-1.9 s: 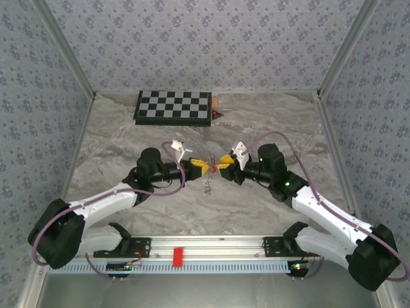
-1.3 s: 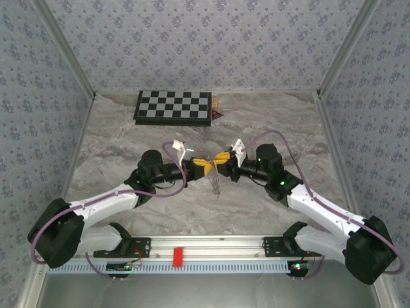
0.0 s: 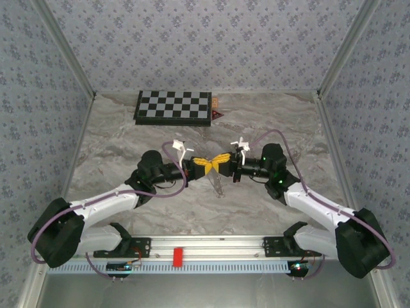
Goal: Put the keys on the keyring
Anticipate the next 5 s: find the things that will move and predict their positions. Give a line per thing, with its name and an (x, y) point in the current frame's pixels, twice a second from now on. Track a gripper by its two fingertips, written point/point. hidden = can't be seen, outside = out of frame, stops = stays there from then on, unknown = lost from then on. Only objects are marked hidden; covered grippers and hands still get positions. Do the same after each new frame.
large flat metal keyring: (215, 180) (212, 182) (212, 183) (213, 184) (211, 186) (211, 188) (212, 187) (212, 184) (208, 175) (206, 168) (206, 169)
key with red tag: (216, 167) (215, 170) (214, 172) (214, 172) (213, 173) (213, 174) (213, 173) (213, 172) (207, 167) (211, 161) (210, 163)
robot's left gripper: (212, 164)/(212, 164) (210, 164)/(211, 166) (203, 164)/(205, 168) (203, 167)/(205, 172) (204, 169)/(206, 174) (206, 172)/(206, 174) (206, 172)/(207, 175) (207, 171)/(207, 171) (205, 167)/(205, 167) (206, 159)/(207, 159) (207, 159)/(207, 159)
robot's right gripper: (212, 163)/(212, 162) (211, 164)/(211, 164) (210, 168)/(210, 168) (208, 172)/(208, 172) (208, 173)/(208, 173) (208, 174)/(208, 174) (209, 174)/(209, 174) (208, 170)/(208, 170) (219, 167)/(222, 162) (206, 174)/(209, 168) (206, 172)/(210, 165)

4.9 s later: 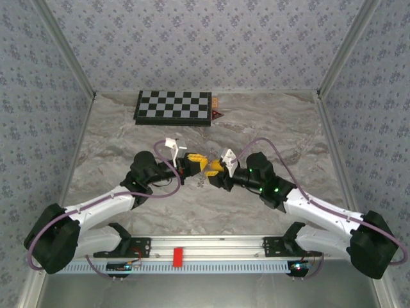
large flat metal keyring: (205, 169) (208, 171) (208, 171) (206, 174) (206, 173) (210, 171) (209, 175) (202, 173) (204, 178) (207, 183) (209, 181)
key with red tag: (210, 163) (210, 163) (214, 158) (208, 158) (203, 158) (206, 159) (210, 162) stops
robot's right gripper: (205, 173)/(209, 166) (210, 170)/(215, 163) (210, 166)/(210, 166) (207, 168)/(209, 166) (215, 168)/(218, 163) (217, 168)/(221, 161) (210, 169)/(214, 161) (207, 171)/(209, 164) (208, 168)/(208, 168) (207, 170)/(207, 170) (214, 166)/(214, 166)

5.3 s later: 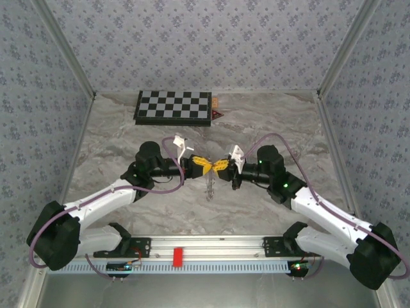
large flat metal keyring: (210, 180) (211, 180) (212, 181) (213, 178) (215, 179) (208, 171) (191, 157) (177, 141) (183, 148) (191, 158) (197, 162)
key with red tag: (213, 164) (214, 162) (215, 164) (215, 164) (214, 166) (212, 164) (200, 160) (191, 149) (200, 167) (213, 175) (222, 180)
robot's left gripper: (211, 165)/(211, 165) (211, 164)/(211, 164) (212, 165)/(212, 165) (212, 167)/(212, 167) (210, 164)/(212, 170) (193, 150)/(203, 164) (163, 143)/(182, 156) (144, 147)/(165, 155) (144, 149)/(166, 156) stops
robot's right gripper: (213, 168)/(213, 168) (212, 168)/(212, 168) (215, 167)/(215, 167) (216, 165)/(216, 165) (217, 165)/(217, 165) (216, 159)/(216, 159) (192, 151)/(192, 151) (180, 133)/(180, 133) (188, 156)/(188, 156) (203, 171)/(203, 171) (220, 177)/(220, 177)

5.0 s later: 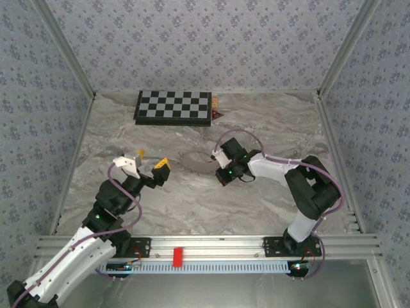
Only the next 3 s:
robot's left gripper: (144, 152)/(166, 158) (144, 152)/(166, 158) (146, 153)/(169, 154) (135, 143)/(160, 139) (102, 152)/(124, 146) (105, 154)/(127, 148) (112, 150)/(134, 145)
robot's right gripper: (220, 177)/(220, 177) (223, 182)/(227, 180) (236, 168)/(246, 164) (266, 146)/(291, 148) (278, 145)/(301, 148) (280, 149)/(303, 152) (278, 143)/(300, 146)

